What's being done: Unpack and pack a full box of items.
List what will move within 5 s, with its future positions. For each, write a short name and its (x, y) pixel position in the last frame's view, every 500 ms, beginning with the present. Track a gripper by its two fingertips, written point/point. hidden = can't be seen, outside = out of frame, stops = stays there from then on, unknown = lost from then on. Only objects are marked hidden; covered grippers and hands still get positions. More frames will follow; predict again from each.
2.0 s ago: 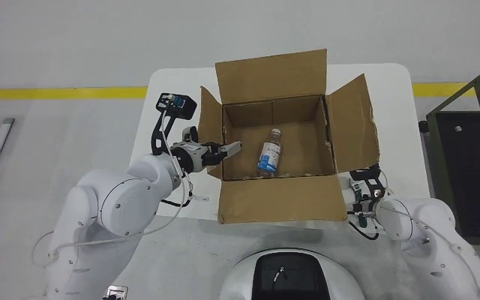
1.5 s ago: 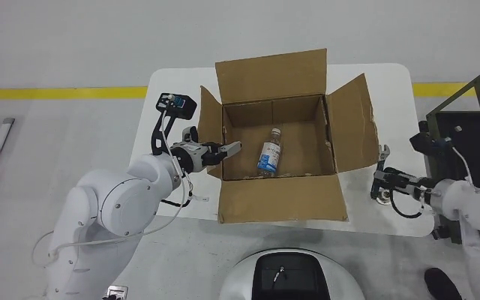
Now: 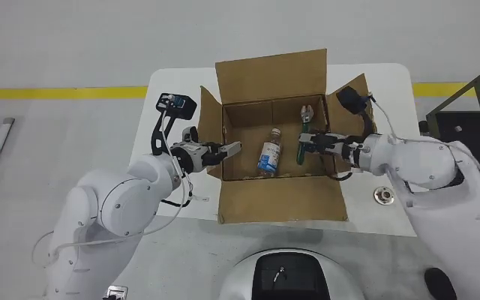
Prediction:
plastic bottle with blue and white label: (270, 154) (270, 154) (270, 154) (264, 154) (259, 154) (266, 154) (264, 154) (254, 154) stops
green-handled adjustable wrench: (304, 135) (299, 139) (295, 143) (282, 145) (268, 148) (270, 141) (284, 147) (270, 154) (264, 155) stops
robot's right gripper: (301, 139)/(303, 140) (294, 146)/(296, 147) (293, 147)/(295, 147) (286, 149)/(288, 150) (273, 151)/(276, 151) (266, 140)/(268, 141) (287, 145)/(289, 145) (271, 155)/(273, 155) (260, 154)/(267, 154) (260, 145)/(278, 147) (341, 99)/(341, 99)

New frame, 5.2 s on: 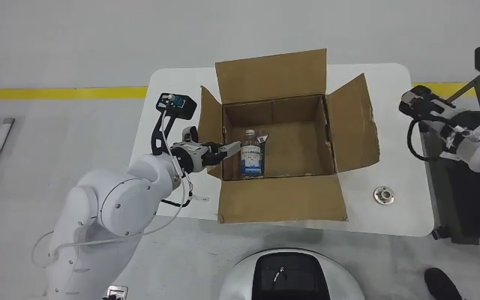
round metal flange: (384, 196) (384, 196) (384, 196) (384, 196) (384, 196) (384, 196) (383, 195) (392, 182) (417, 150) (409, 123) (330, 130)
robot's right gripper: (402, 96)/(403, 96) (416, 182)/(416, 182) (404, 192)/(405, 192) (388, 193)/(404, 192) (380, 195)/(400, 192) (378, 196)/(397, 193) (376, 197)/(394, 195) (380, 197)/(388, 195) (406, 159)/(414, 161) (429, 115)/(428, 118) (321, 131)/(324, 134)

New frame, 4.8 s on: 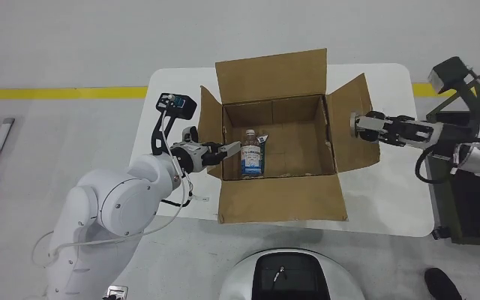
round metal flange: (355, 125) (293, 137) (285, 148) (282, 154) stops
robot's left gripper: (194, 135)/(243, 147) (194, 135)/(243, 147) (194, 135)/(243, 147) (194, 135)/(243, 147) (194, 135)/(243, 147) (194, 135)/(243, 147) (194, 135)/(243, 147) (194, 135)/(243, 147) (194, 135)/(243, 147) (176, 119)/(227, 128) (172, 129)/(190, 130)
robot's right gripper: (357, 123)/(359, 125) (293, 135)/(298, 138) (280, 147)/(288, 146) (275, 151)/(289, 149) (277, 129)/(290, 128) (401, 66)/(401, 66) (441, 87)/(442, 87) (407, 113)/(407, 113) (334, 108)/(335, 108) (298, 140)/(298, 139) (324, 102)/(325, 102)

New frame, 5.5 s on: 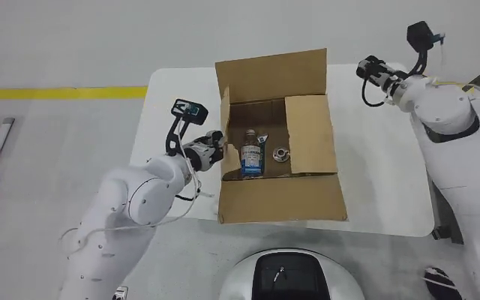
cardboard box: (278, 139) (278, 141) (278, 143) (278, 145) (279, 149) (279, 152) (279, 152) (279, 152) (279, 145) stops
robot's left gripper: (224, 139)/(225, 139) (253, 156)/(253, 156) (249, 156)/(258, 161) (214, 141)/(257, 162) (183, 148)/(227, 161) (183, 147)/(227, 160) (157, 154)/(204, 180) (164, 195)/(204, 223) (189, 173)/(228, 205) (189, 145)/(232, 174) (186, 137)/(228, 159)
robot's right gripper: (360, 64)/(360, 64) (329, 70)/(329, 70) (316, 62)/(316, 62) (315, 64)/(315, 64) (302, 95)/(302, 95) (296, 119)/(296, 118) (295, 118)/(295, 118) (294, 117)/(294, 117) (296, 114)/(296, 114) (311, 85)/(312, 84) (300, 88)/(301, 88)

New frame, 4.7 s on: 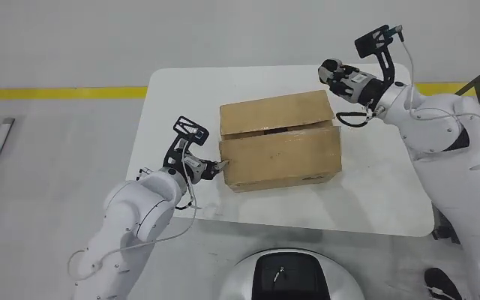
robot's left gripper: (186, 139)/(230, 165) (183, 136)/(226, 158) (160, 154)/(205, 175) (166, 151)/(209, 173) (186, 148)/(221, 170) (193, 143)/(223, 162) (199, 139)/(226, 156) (197, 135)/(229, 156) (213, 143)/(214, 143) (200, 143)/(200, 143) (195, 151)/(204, 156)
robot's right gripper: (319, 70)/(319, 70) (292, 104)/(292, 103) (286, 109)/(287, 108) (287, 110)/(288, 110) (288, 111)/(288, 111) (287, 113)/(288, 113) (287, 115)/(288, 114) (288, 114)/(289, 114) (288, 114)/(289, 114) (288, 113)/(289, 112) (293, 111)/(293, 111)

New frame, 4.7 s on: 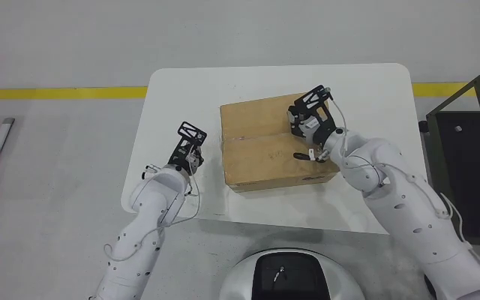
cardboard box: (279, 142) (279, 142) (287, 142) (294, 143) stops
robot's left gripper: (198, 144)/(198, 144) (199, 163)/(200, 163) (225, 167)/(225, 167) (243, 172)/(243, 172) (198, 157)/(234, 183) (186, 157)/(225, 185) (197, 161)/(232, 189) (207, 142)/(240, 170) (214, 138)/(238, 156) (217, 144)/(217, 144) (204, 142)/(205, 142)
robot's right gripper: (288, 112)/(288, 112) (294, 111)/(295, 111) (304, 111)/(304, 110) (318, 106)/(318, 106) (304, 103)/(304, 103) (296, 110)/(297, 110) stops

